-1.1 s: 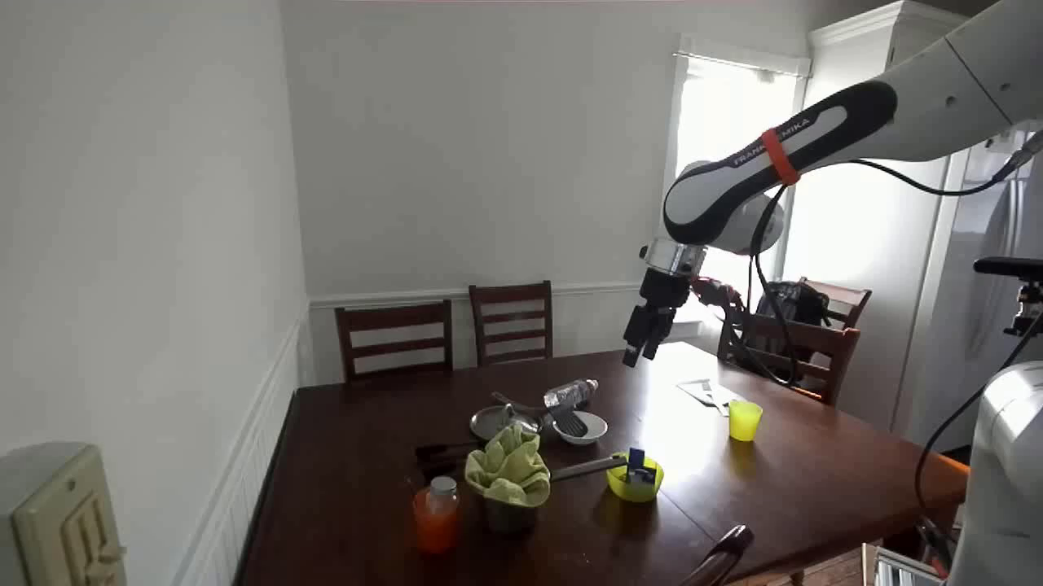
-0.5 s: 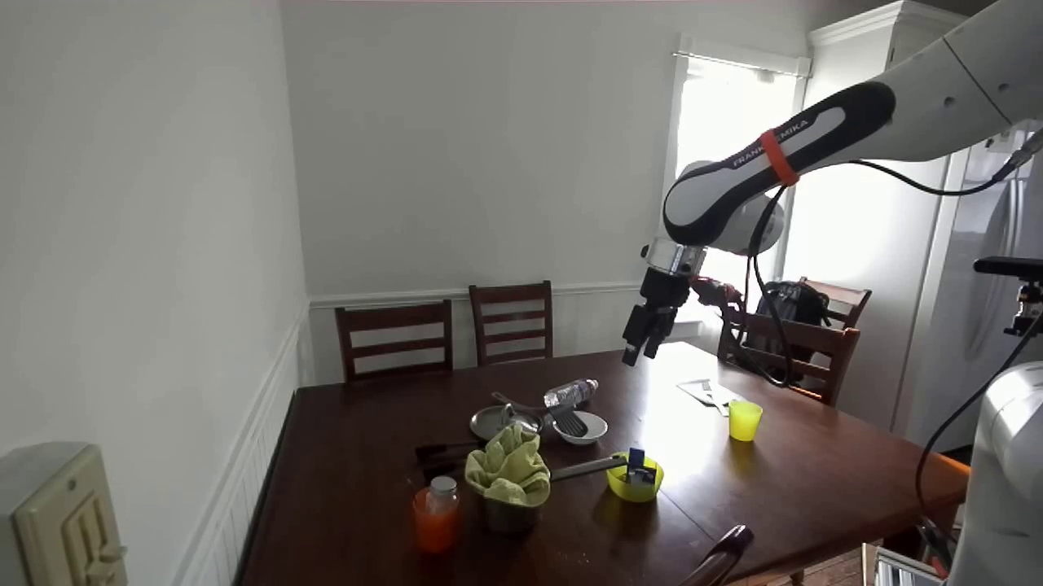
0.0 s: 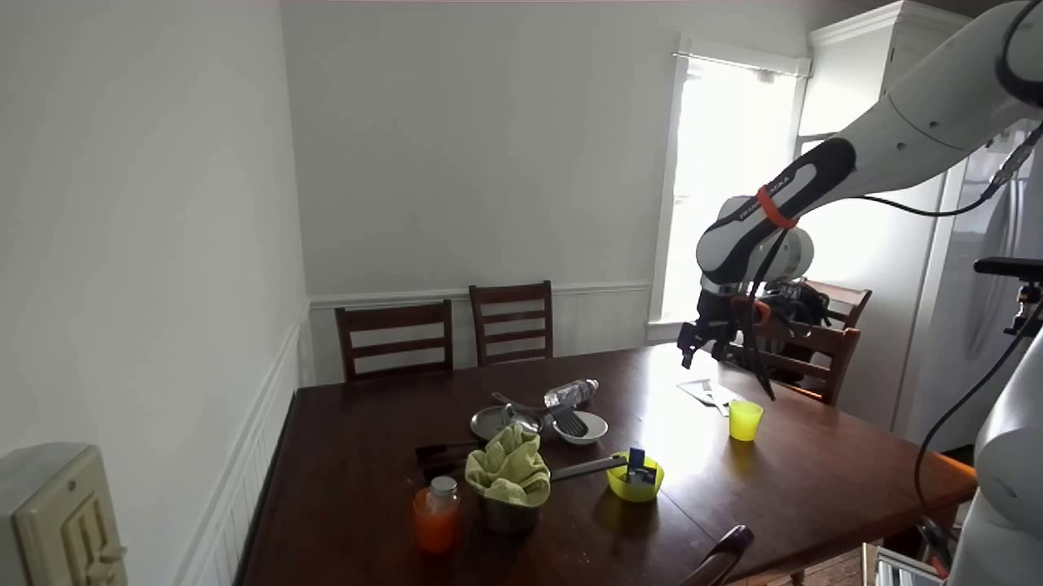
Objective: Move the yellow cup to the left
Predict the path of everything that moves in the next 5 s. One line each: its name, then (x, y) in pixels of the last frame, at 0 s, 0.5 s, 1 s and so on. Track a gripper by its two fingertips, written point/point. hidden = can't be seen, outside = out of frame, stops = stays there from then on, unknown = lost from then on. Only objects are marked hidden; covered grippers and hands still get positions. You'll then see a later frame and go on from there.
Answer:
yellow plastic cup: (745, 420) (745, 420) (745, 420) (745, 420) (745, 420) (745, 420) (745, 419) (734, 393) (699, 341) (670, 338) (599, 346)
gripper: (711, 358)/(683, 367) (765, 372)/(739, 385) (759, 381)/(732, 392) (767, 396)/(754, 410) (766, 403)/(755, 415) (747, 409)/(739, 418) (742, 414)/(740, 416) (734, 391)/(733, 392) (688, 335)/(687, 336) (678, 338)/(677, 338) (589, 348)/(589, 349)

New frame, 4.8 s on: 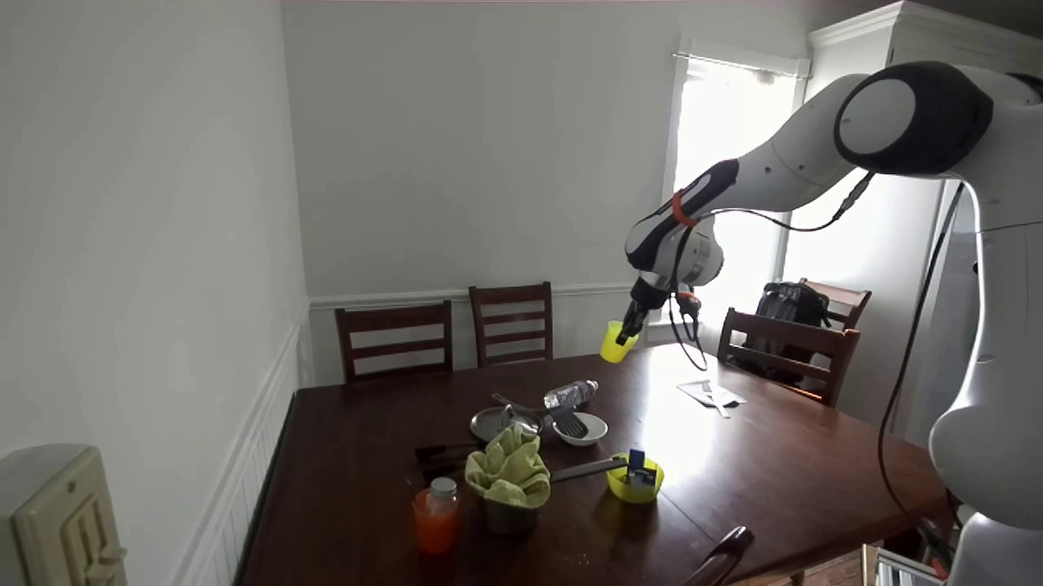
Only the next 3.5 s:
yellow plastic cup: (618, 342) (572, 353) (568, 373) (570, 404) (565, 419) (561, 434) stops
gripper: (621, 342)/(621, 343) (575, 353)/(575, 354) (574, 374)/(575, 375) (578, 402)/(578, 403) (573, 420)/(574, 421) (567, 434)/(568, 435) (566, 440)/(569, 444) (560, 403)/(571, 419)

